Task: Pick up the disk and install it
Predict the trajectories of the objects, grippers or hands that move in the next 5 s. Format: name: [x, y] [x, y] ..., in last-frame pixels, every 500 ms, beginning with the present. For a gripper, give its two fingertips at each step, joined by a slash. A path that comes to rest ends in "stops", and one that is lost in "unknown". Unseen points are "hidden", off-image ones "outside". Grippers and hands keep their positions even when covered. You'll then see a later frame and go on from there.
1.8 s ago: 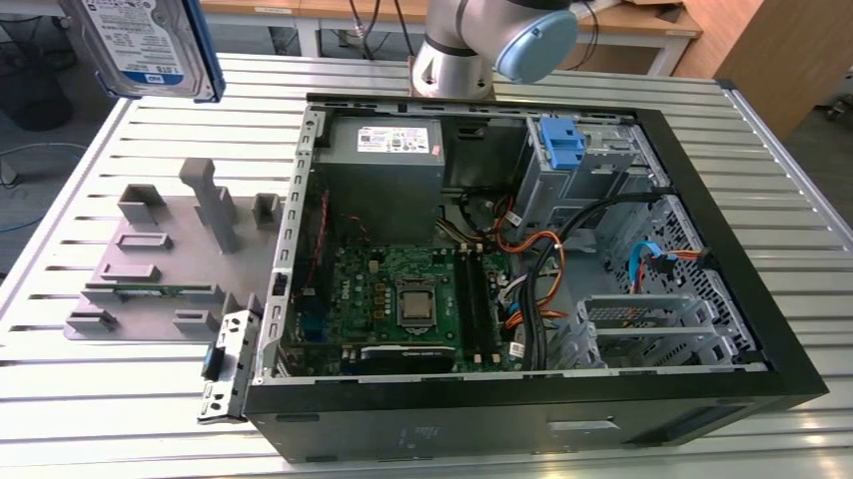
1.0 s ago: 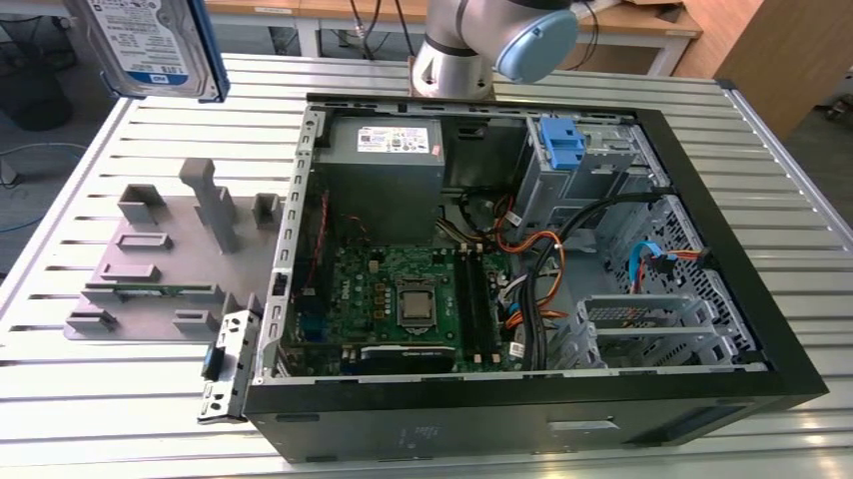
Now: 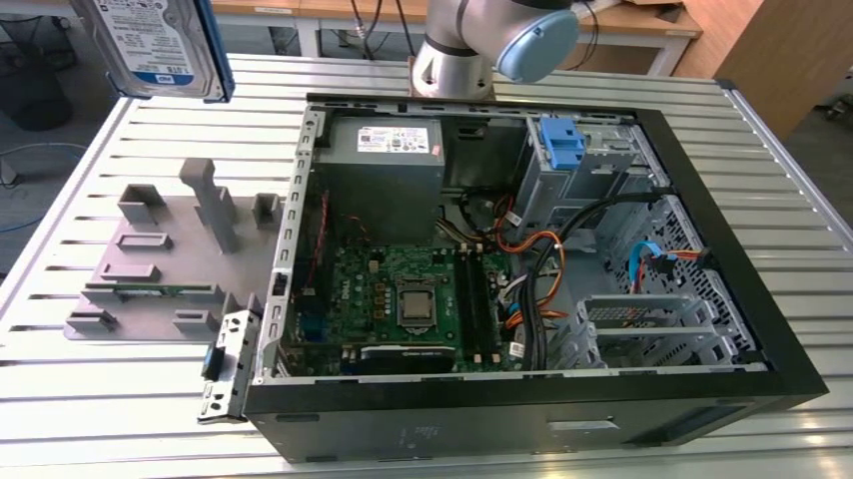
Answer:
hard disk in blue caddy: [149, 28] [152, 28] [155, 28] [159, 29] [162, 29] [166, 29] [170, 30] [175, 30] [181, 31] [186, 31] [192, 31]

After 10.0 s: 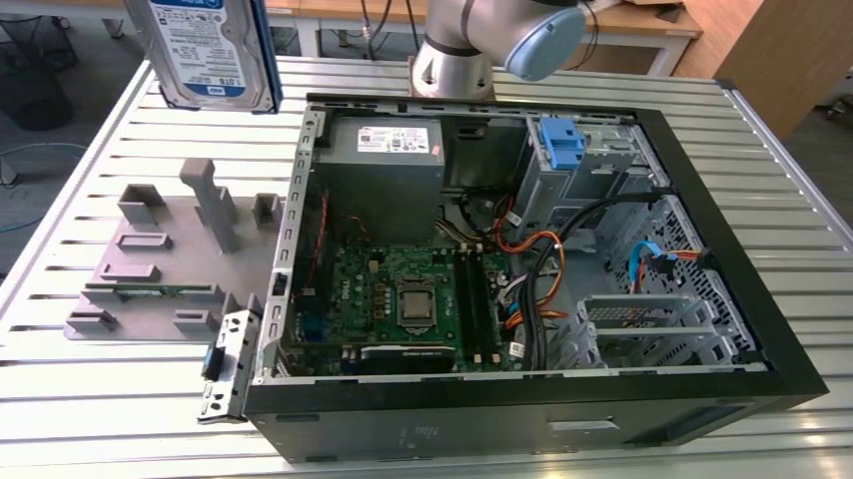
hard disk in blue caddy: [201, 43] [208, 43] [214, 43] [220, 43] [225, 44] [229, 44] [232, 44] [236, 44] [242, 44] stops

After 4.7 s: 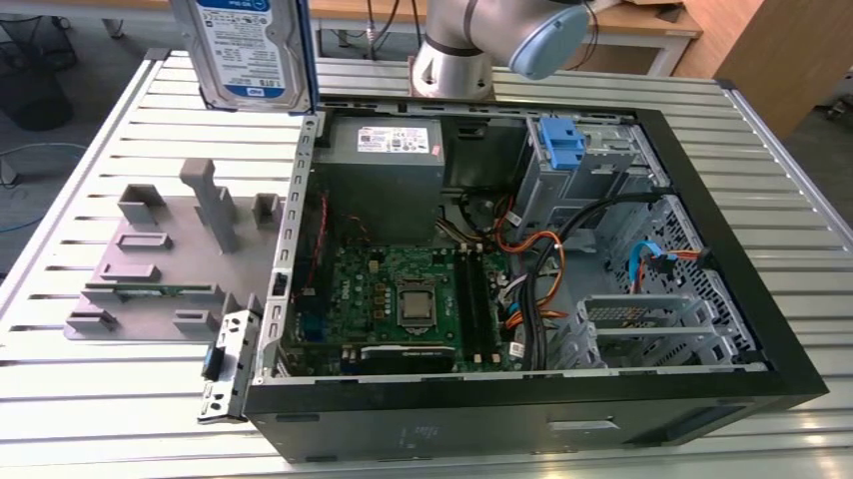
hard disk in blue caddy: [244, 44] [249, 44] [254, 45] [259, 45] [264, 45] [271, 45] [278, 46] [285, 46] [292, 46] [300, 47] [311, 47]

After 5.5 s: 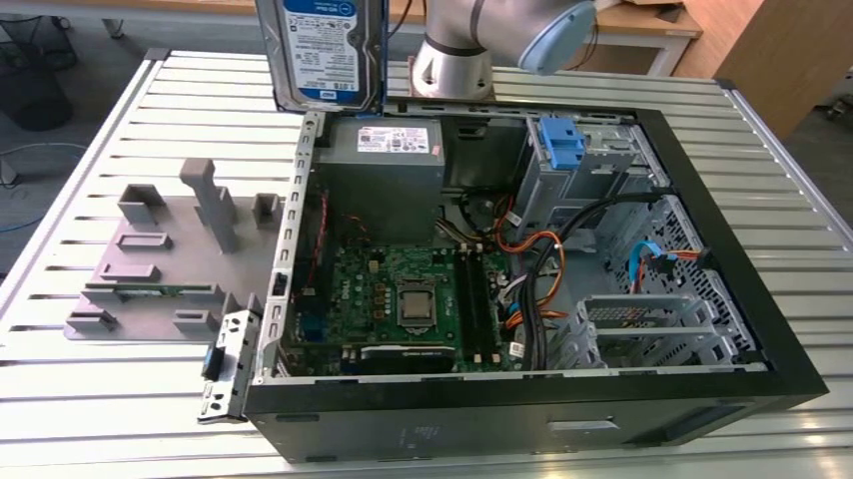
hard disk in blue caddy: [324, 48] [332, 48] [335, 48] [336, 48] [338, 48] [340, 48] [345, 48] [356, 49] stops

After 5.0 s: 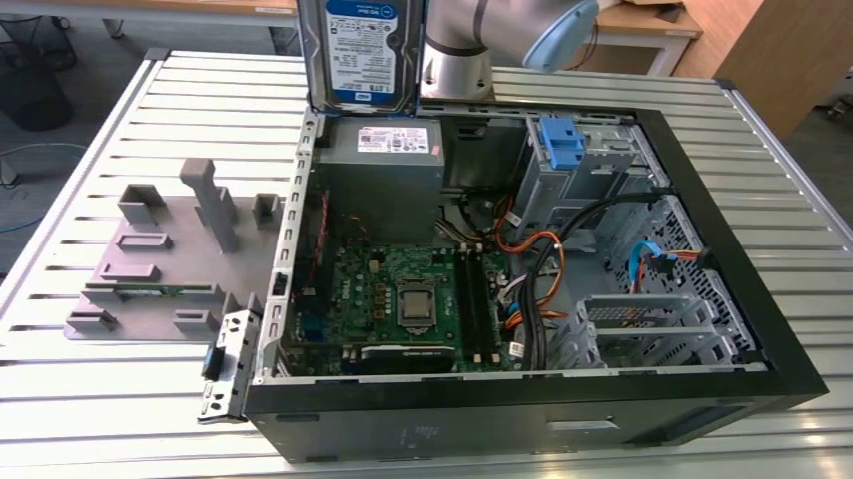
hard disk in blue caddy: [363, 49] [364, 50] [366, 50] [368, 50] [369, 51] [375, 51] [382, 51] [388, 52] [397, 52] [408, 54] [419, 56]
gripper: outside outside outside outside outside outside outside outside outside/[399, 2] outside/[411, 4] outside/[423, 6]

